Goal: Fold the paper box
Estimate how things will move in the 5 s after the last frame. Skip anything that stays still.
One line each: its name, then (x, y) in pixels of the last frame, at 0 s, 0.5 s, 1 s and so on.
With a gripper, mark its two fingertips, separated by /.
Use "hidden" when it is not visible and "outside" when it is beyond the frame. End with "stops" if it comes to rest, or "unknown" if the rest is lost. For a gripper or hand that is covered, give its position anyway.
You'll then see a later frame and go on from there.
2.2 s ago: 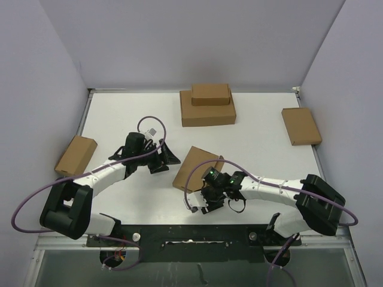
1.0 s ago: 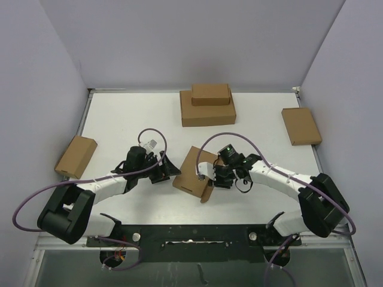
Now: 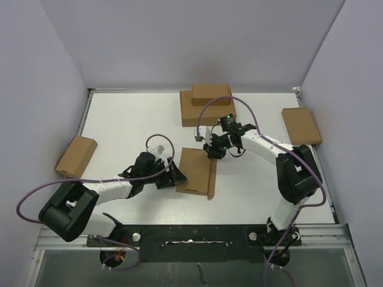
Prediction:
robot's left gripper: (175, 183)/(186, 178) (172, 179)/(185, 175) (173, 180)/(185, 176) (177, 181)/(188, 178) (177, 182)/(188, 178) (177, 181)/(188, 177) (178, 180)/(189, 176) (179, 180)/(189, 176) stops
robot's right gripper: (209, 157)/(209, 154) (221, 197)/(217, 189) (214, 199)/(210, 191) (213, 196)/(210, 190) (216, 196)/(213, 189) (214, 195)/(212, 190) (214, 190)/(213, 188) (214, 187)/(213, 186) stops

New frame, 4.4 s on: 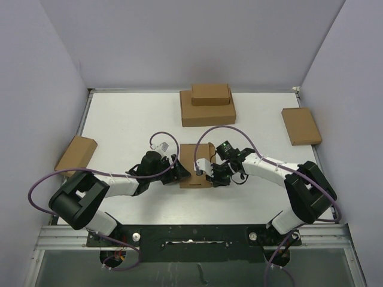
robot's right gripper: (214, 185)/(213, 184) (212, 184)/(212, 183) (213, 184)/(213, 181) (216, 181)/(216, 177) (223, 176)/(223, 175) (222, 179)/(222, 178) (219, 181)/(219, 180) (217, 183)/(217, 182) (222, 176)/(223, 175) (217, 185)/(217, 183) (219, 175)/(219, 174)

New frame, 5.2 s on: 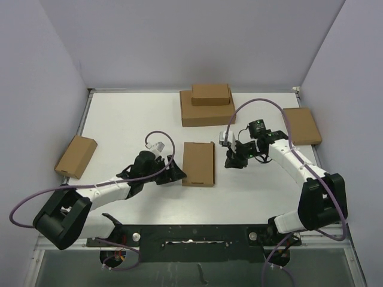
robot's left gripper: (174, 178)/(185, 175) (174, 156)/(185, 153) (175, 156)/(186, 153) (173, 187)/(179, 186) (177, 191)/(183, 190) (164, 178)/(172, 175) (160, 164)/(170, 161) (168, 185)/(180, 177) (171, 182)/(181, 171) (175, 179)/(182, 170) (175, 178)/(181, 170)
robot's right gripper: (225, 167)/(225, 164) (221, 142)/(222, 138) (218, 140)/(219, 138) (209, 141)/(209, 140) (215, 158)/(215, 156) (222, 180)/(222, 178) (221, 180)/(221, 176) (217, 193)/(214, 186) (219, 196)/(214, 188) (217, 201)/(210, 193) (212, 200)/(204, 189)

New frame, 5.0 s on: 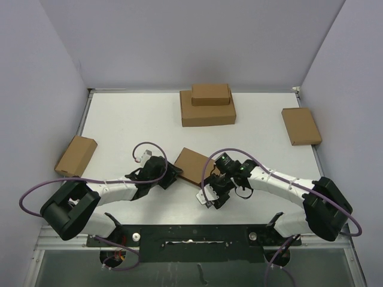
robot's right gripper: (212, 200)/(204, 189) (211, 201)/(203, 190) (211, 201)/(203, 190) (210, 201)/(203, 190) (209, 200)/(202, 190) (210, 192)/(206, 183) (206, 188)/(205, 184) (206, 185)/(205, 181) (206, 186)/(204, 181) stops

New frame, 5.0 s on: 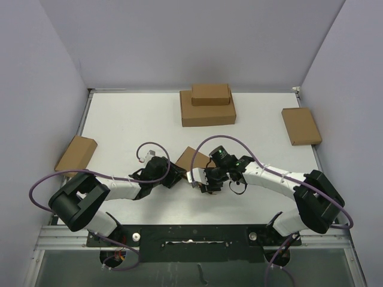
robot's right gripper: (204, 189)/(202, 180) (205, 189)/(203, 181) (206, 188)/(203, 178) (206, 188)/(203, 176) (206, 188)/(203, 175) (206, 188)/(203, 174) (208, 188)/(204, 171) (215, 193)/(208, 178) (220, 196)/(214, 187) (218, 198)/(214, 193) (217, 197)/(213, 192)

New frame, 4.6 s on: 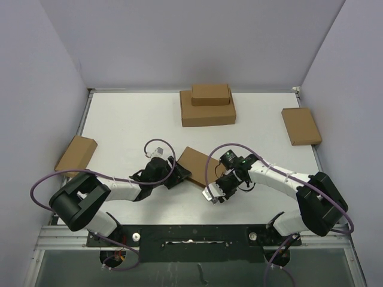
flat brown cardboard box: (201, 170) (201, 168) (202, 165) (201, 164) (200, 163) (198, 161) (197, 160) stops
robot's left gripper: (182, 179)/(190, 173) (183, 179)/(191, 173) (185, 178)/(192, 172) (185, 178)/(192, 172) (185, 178)/(192, 172) (185, 178)/(192, 172) (182, 180)/(190, 174) (176, 177)/(185, 173) (191, 159)/(198, 157) (199, 162)/(205, 161) (199, 162)/(205, 161)
robot's right gripper: (218, 197)/(214, 192) (216, 197)/(213, 192) (214, 194)/(212, 192) (215, 193)/(211, 187) (214, 187)/(212, 184) (213, 186)/(212, 185) (214, 185)/(213, 182) (216, 184)/(214, 180) (215, 182)/(214, 179) stops

